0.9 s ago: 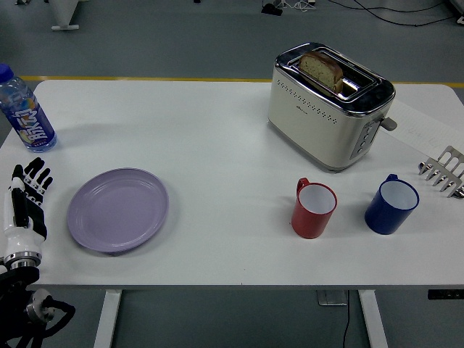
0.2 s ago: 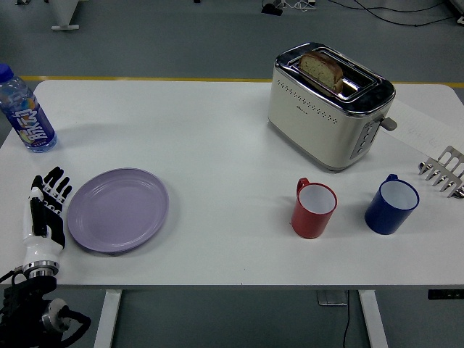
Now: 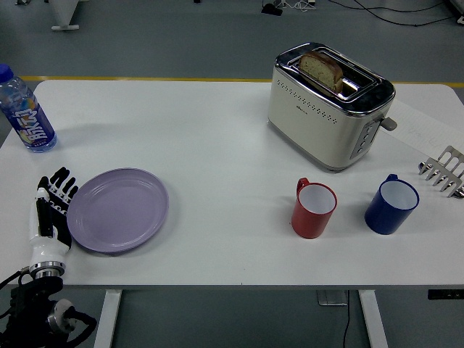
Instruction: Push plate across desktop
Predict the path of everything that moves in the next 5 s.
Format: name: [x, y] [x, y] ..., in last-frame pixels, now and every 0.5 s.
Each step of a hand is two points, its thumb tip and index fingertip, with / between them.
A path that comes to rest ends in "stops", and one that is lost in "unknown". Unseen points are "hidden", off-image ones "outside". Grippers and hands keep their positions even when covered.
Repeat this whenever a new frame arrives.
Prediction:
purple plate: [118, 210] [132, 208] [151, 210] [169, 211] [186, 213] [201, 215] [225, 227] [232, 230] [236, 231] stops
black and white robot hand: [45, 178]/[64, 168] [63, 180]/[82, 170] [83, 178]/[103, 169] [101, 174]/[121, 165] [119, 173]/[138, 165] [135, 172]/[155, 164] [162, 177]/[183, 170] [154, 173]/[175, 166] [122, 159]/[144, 152] [37, 140]/[60, 133] [0, 141]/[17, 134]

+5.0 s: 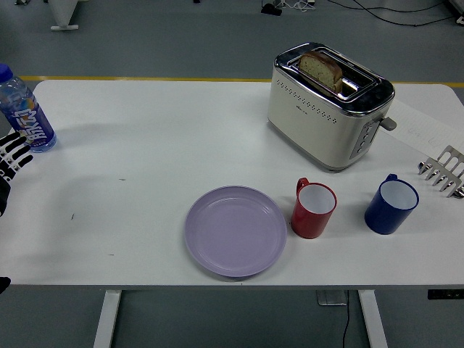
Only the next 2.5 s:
black and white robot hand: [0, 141]/[17, 134] [0, 143]/[6, 135] [0, 146]/[1, 138] stops

